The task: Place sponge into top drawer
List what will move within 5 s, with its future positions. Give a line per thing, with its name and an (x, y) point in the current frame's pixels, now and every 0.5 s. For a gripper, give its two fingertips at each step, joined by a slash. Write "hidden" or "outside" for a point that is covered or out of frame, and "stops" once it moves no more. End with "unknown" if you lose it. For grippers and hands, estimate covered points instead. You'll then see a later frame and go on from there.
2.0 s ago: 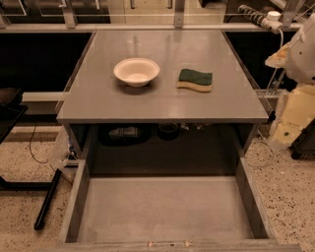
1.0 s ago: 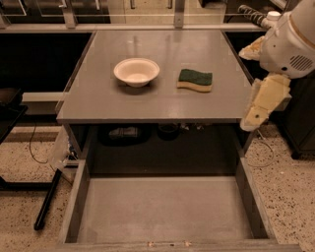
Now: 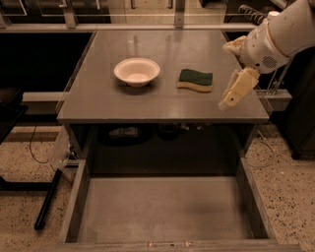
robot gripper: (222, 107)/(223, 47) (214, 102)/(218, 48) (206, 96)/(212, 49) (200, 93)/(208, 50) (198, 94)/(206, 54) (197, 95)/(204, 56) (195, 98)/(202, 59) (195, 94)/(200, 64) (194, 89)/(198, 70) stops

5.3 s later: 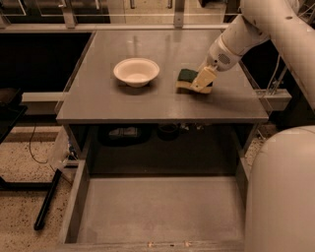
green and yellow sponge: (194, 81) (201, 86) (210, 96) (213, 120) (212, 137) (204, 147) (194, 153) (189, 159) (188, 166) (187, 175) (187, 183)
robot gripper: (194, 89)/(198, 70) (201, 94)/(205, 74) (210, 105)/(214, 83) (211, 130)/(218, 106) (209, 148)/(217, 123) (202, 158)/(210, 135) (191, 161)/(200, 141) (187, 167)/(195, 148) (187, 175)/(194, 155) (185, 184)/(192, 163) (184, 192)/(192, 171)

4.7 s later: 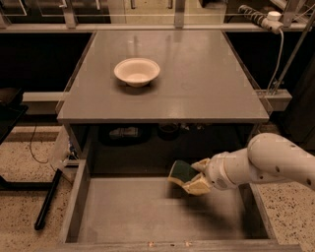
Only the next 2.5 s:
green and yellow sponge: (187, 178) (187, 185) (187, 188) (187, 188) (187, 191) (187, 195)
robot gripper: (185, 188)/(192, 166) (184, 195)/(192, 174) (184, 197)/(191, 176) (184, 197)/(191, 176) (183, 204)/(194, 173) (182, 212)/(197, 170)

